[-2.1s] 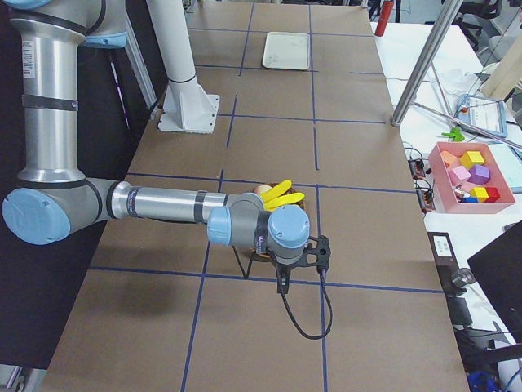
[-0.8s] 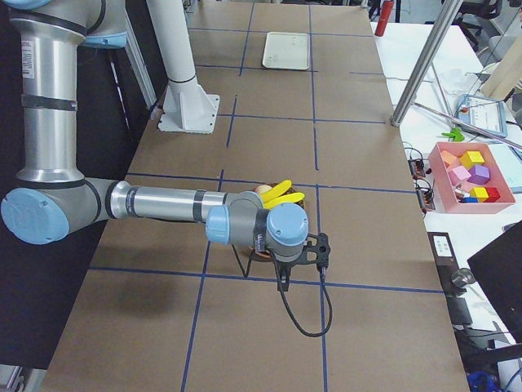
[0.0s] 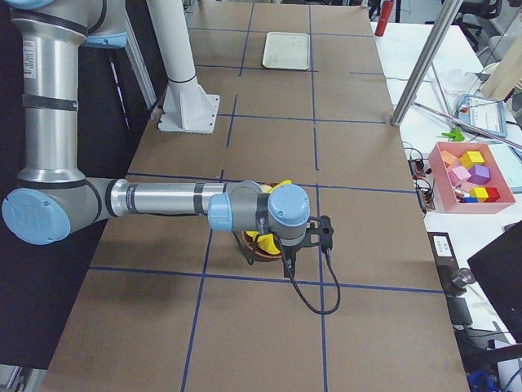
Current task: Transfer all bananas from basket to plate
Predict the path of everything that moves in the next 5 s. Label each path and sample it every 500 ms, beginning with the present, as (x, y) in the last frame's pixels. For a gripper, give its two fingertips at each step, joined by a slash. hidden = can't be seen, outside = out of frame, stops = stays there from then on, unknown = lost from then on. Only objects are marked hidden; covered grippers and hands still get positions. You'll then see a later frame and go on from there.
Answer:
yellow banana: (275, 227) (275, 227) (275, 227) (275, 227) (275, 227) (276, 226) (276, 225) (277, 224) (278, 220) (292, 186) (305, 152)
robot's right gripper: (288, 238)/(289, 268) (292, 209)/(297, 236) (284, 192)/(291, 217) (269, 205)/(277, 228) (263, 215)/(270, 237) (262, 221)/(270, 243) (263, 222)/(270, 242) (264, 225)/(269, 237) (265, 225)/(269, 234) (271, 211)/(274, 220) (296, 165)/(297, 175)

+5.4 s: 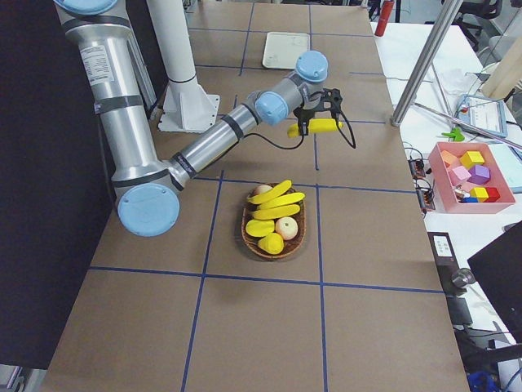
yellow banana: (315, 127) (303, 110) (292, 94) (280, 78) (276, 72) (275, 71) (274, 70) (274, 70) (275, 69) (289, 60) (300, 51)
robot's left gripper: outside (300, 4)/(303, 3) (304, 13)/(305, 12) (304, 33)/(308, 28) (292, 58)/(299, 48) (283, 67)/(290, 57) (277, 74)/(284, 64) (278, 75)/(281, 70) (279, 75)/(281, 71) (288, 72)/(291, 69) (305, 53)/(307, 52)
robot's right gripper: (301, 122)/(301, 132) (286, 94)/(286, 103) (268, 81)/(269, 89) (265, 76)/(266, 84) (262, 70)/(263, 78) (261, 69)/(261, 77) (260, 69)/(260, 77) (260, 69)/(261, 77) (260, 64)/(260, 80) (260, 58)/(260, 78) (276, 61)/(276, 82)

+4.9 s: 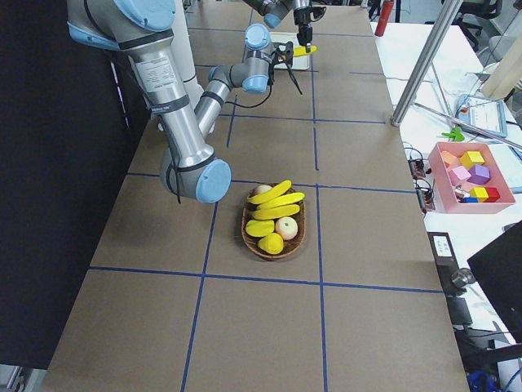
yellow banana: (301, 51) (294, 42) (288, 33) (287, 36) (287, 42) stops
robot's left gripper: (305, 55)/(307, 54) (297, 39)/(298, 40) (292, 32)/(293, 34) (292, 31)/(292, 35) (291, 28)/(292, 35) (291, 24)/(292, 29) (290, 20)/(292, 24) stops
robot's right gripper: (274, 59)/(273, 80) (291, 86)/(291, 107) (295, 107)/(298, 125) (296, 110)/(299, 129) (296, 119)/(299, 137) (297, 137)/(302, 156) (286, 164)/(292, 184) (272, 169)/(276, 190) (268, 169)/(272, 191) (264, 173)/(268, 194) (262, 179)/(266, 200)

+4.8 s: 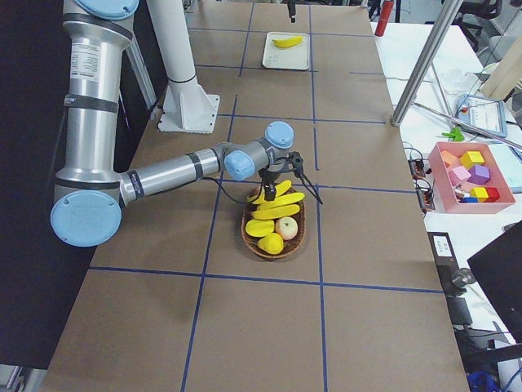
yellow banana: (272, 193) (272, 193) (272, 193) (276, 180) (281, 168) (286, 156) (286, 123) (286, 87) (283, 83) (279, 80) (277, 79)
robot's left gripper: (290, 19)/(292, 23) (291, 19)/(292, 23) (291, 19)/(292, 23) (291, 18)/(292, 22) (291, 17)/(293, 21) (297, 18)/(300, 19) (294, 31)/(301, 27) (289, 50)/(298, 44) (283, 66)/(293, 60) (278, 75)/(287, 70) (280, 82)/(289, 78)
robot's right gripper: (263, 177)/(267, 198) (261, 181)/(265, 202) (261, 183)/(264, 203) (262, 188)/(263, 198) (264, 185)/(266, 195) (273, 160)/(275, 170) (284, 114)/(283, 123) (273, 87)/(272, 95) (265, 81)/(264, 89) stops

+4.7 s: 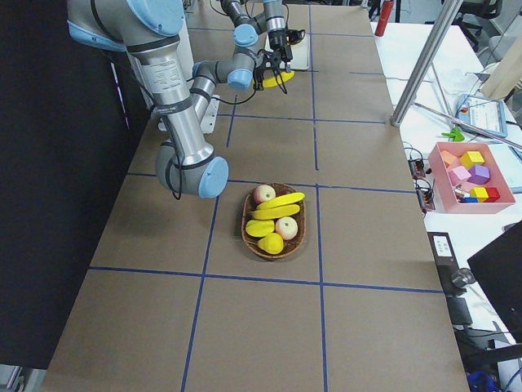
yellow banana: (277, 79) (277, 79) (280, 75) (284, 70) (288, 66) (288, 55) (286, 43) (286, 46) stops
robot's left gripper: (278, 78)/(288, 73) (281, 83)/(288, 81) (283, 84)/(287, 83) (287, 84)/(290, 83) (294, 74)/(296, 76) (294, 55)/(295, 57) (292, 45)/(293, 48) (292, 44)/(293, 47) (292, 40)/(295, 49) (297, 42)/(302, 49) (297, 49)/(303, 56)
robot's right gripper: (262, 80)/(262, 89) (262, 80)/(262, 89) (262, 77)/(261, 91) (260, 68)/(259, 87) (270, 70)/(268, 90) (280, 110)/(281, 130) (286, 135)/(288, 154) (286, 138)/(289, 157) (286, 144)/(288, 163) (279, 164)/(283, 184) (267, 188)/(270, 209)

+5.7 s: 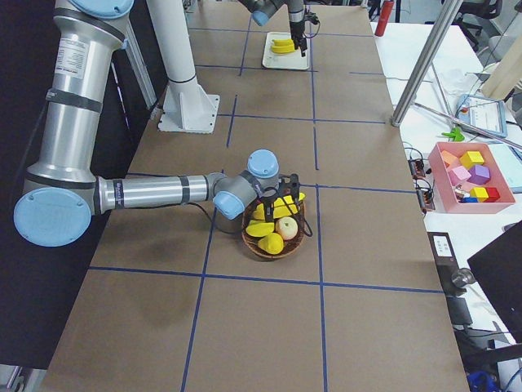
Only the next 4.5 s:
yellow banana: (276, 212) (276, 212) (276, 211) (284, 199) (293, 182) (297, 161) (294, 135) (291, 108) (289, 91) (287, 88)
robot's left gripper: (296, 50)/(302, 57) (296, 50)/(302, 57) (296, 50)/(302, 57) (296, 50)/(302, 57) (296, 50)/(302, 57) (296, 53)/(304, 59) (294, 61)/(302, 61) (288, 70)/(298, 66) (289, 78)/(299, 75) (287, 88)/(297, 85)
robot's right gripper: (270, 195)/(271, 217) (268, 200)/(269, 222) (268, 206)/(269, 218) (270, 205)/(270, 215) (279, 191)/(280, 201) (297, 149)/(297, 159) (295, 112)/(295, 121) (282, 94)/(283, 103) (276, 87)/(277, 96) (275, 85)/(276, 94)

